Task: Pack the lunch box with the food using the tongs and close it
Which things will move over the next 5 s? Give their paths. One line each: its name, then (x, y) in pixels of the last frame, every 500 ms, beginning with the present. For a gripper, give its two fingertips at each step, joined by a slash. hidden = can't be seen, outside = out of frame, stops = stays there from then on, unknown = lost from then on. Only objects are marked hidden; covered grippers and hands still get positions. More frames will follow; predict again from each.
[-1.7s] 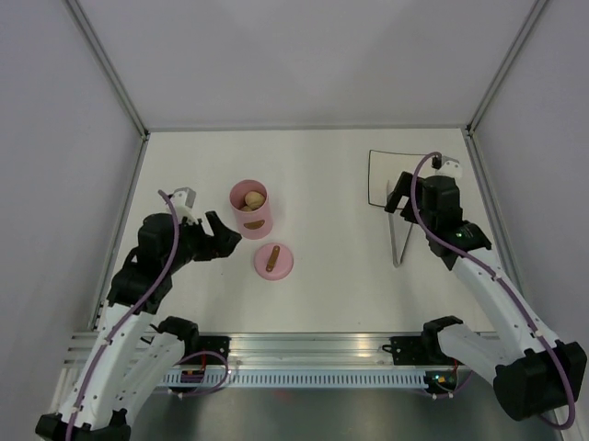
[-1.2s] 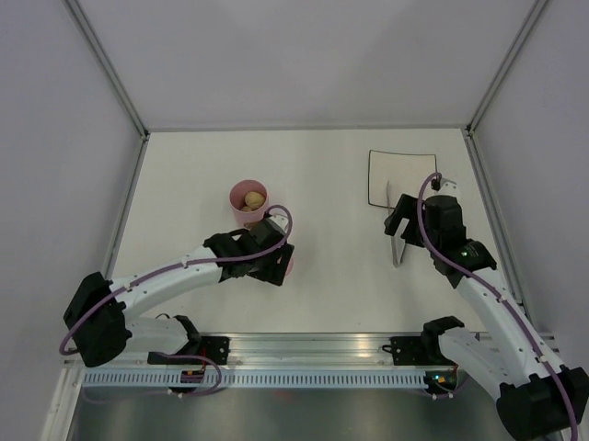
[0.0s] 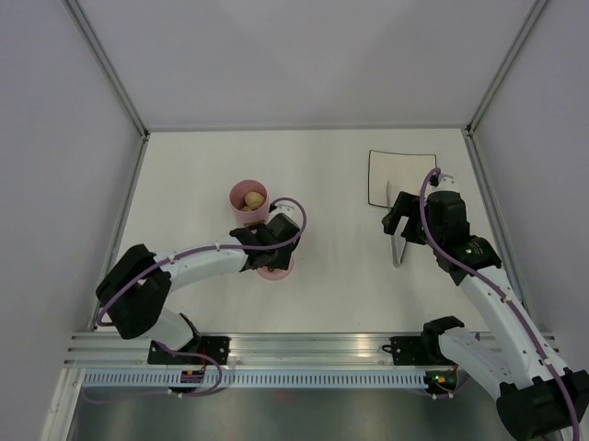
pink lid with brown strap: (275, 261) (277, 262) (283, 231) (253, 185) (251, 189) (250, 195) (250, 192) (250, 191) (249, 191) (251, 187) (255, 193)
robot's left gripper: (267, 256)/(284, 260) (276, 258)/(279, 259) (279, 231)/(281, 231) (246, 179)/(247, 179) (251, 187)/(252, 187) (250, 194)/(251, 195) (251, 191)/(252, 191) (251, 185)/(252, 185) (248, 190)/(249, 190) (251, 187)/(252, 187) (254, 194)/(256, 194)

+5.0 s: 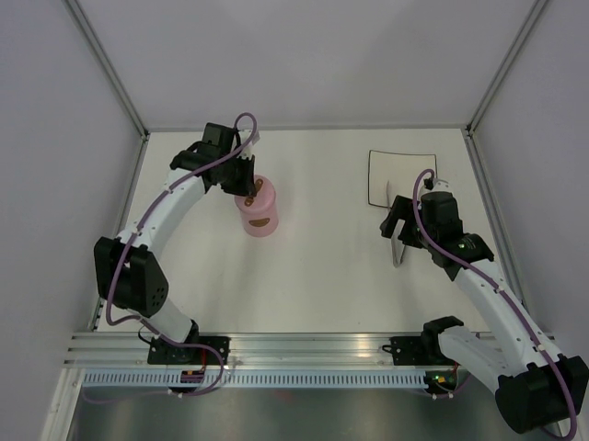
pink cylindrical lunch box: (257, 208) (258, 231) (259, 245) (259, 245) (259, 245) (260, 245) (268, 244) (278, 244) stops
pink lid with brown strap: (255, 193) (254, 205) (253, 218) (254, 227) (256, 228) (259, 230) (267, 229) (277, 229) stops
robot's left gripper: (254, 194)/(256, 194) (256, 226)/(257, 226) (251, 216)/(252, 217) (252, 224)/(253, 225) (255, 226)/(256, 227) (258, 229)/(259, 229) (259, 229)/(261, 229) (279, 230)/(281, 230) (261, 225)/(280, 227) (257, 215)/(260, 215) (276, 223)/(277, 223)
robot's right gripper: (382, 226)/(411, 234) (383, 225)/(412, 233) (384, 228)/(413, 236) (384, 230)/(414, 237) (384, 230)/(414, 238) (384, 231)/(413, 239) (382, 232)/(411, 240) (345, 224)/(366, 227) (308, 209)/(316, 209) (291, 219)/(293, 218) (290, 233)/(290, 233)

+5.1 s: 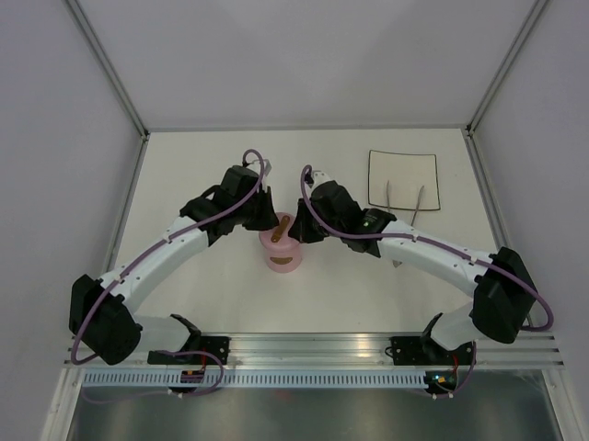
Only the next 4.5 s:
pink cylindrical lunch box: (281, 245) (281, 246) (281, 246) (281, 246) (278, 244) (265, 232) (249, 212) stops
pink lid with brown strap: (280, 230) (280, 231) (280, 231) (280, 231) (277, 229) (262, 217) (246, 197) stops
robot's left gripper: (276, 223)/(278, 223) (269, 224)/(273, 224) (263, 210)/(267, 210) (268, 226)/(271, 226) (268, 226)/(271, 227) (259, 212)/(262, 212) (238, 191)/(240, 191) (209, 168)/(236, 166) (179, 217)/(212, 213) (160, 252)/(189, 242)
robot's right gripper: (290, 233)/(290, 233) (294, 230)/(294, 230) (298, 215)/(298, 215) (296, 230)/(296, 230) (288, 230)/(288, 230) (269, 218)/(269, 218) (253, 190)/(253, 190) (294, 157)/(323, 155) (385, 196)/(417, 196) (409, 233)/(435, 239)

